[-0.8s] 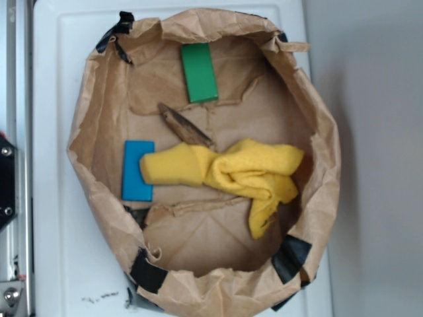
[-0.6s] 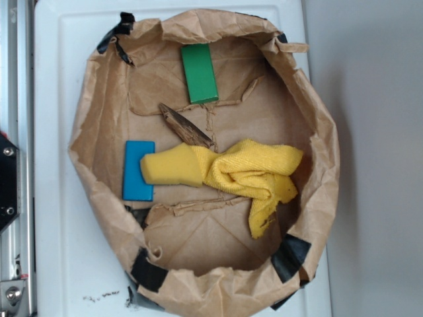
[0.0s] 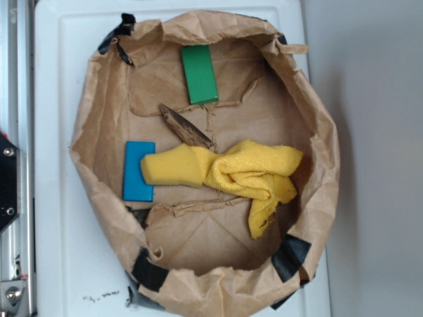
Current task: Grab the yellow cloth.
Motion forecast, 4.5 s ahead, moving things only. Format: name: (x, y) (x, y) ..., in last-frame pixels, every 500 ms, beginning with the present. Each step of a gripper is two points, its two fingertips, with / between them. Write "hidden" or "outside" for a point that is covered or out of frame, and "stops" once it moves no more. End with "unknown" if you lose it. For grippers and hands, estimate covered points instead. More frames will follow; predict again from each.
black robot gripper: outside outside outside outside (122, 112)/(122, 174) (162, 117)/(162, 175) (207, 125)/(207, 178) (243, 133)/(243, 180) (241, 145)/(241, 173) (237, 162)/(237, 174)

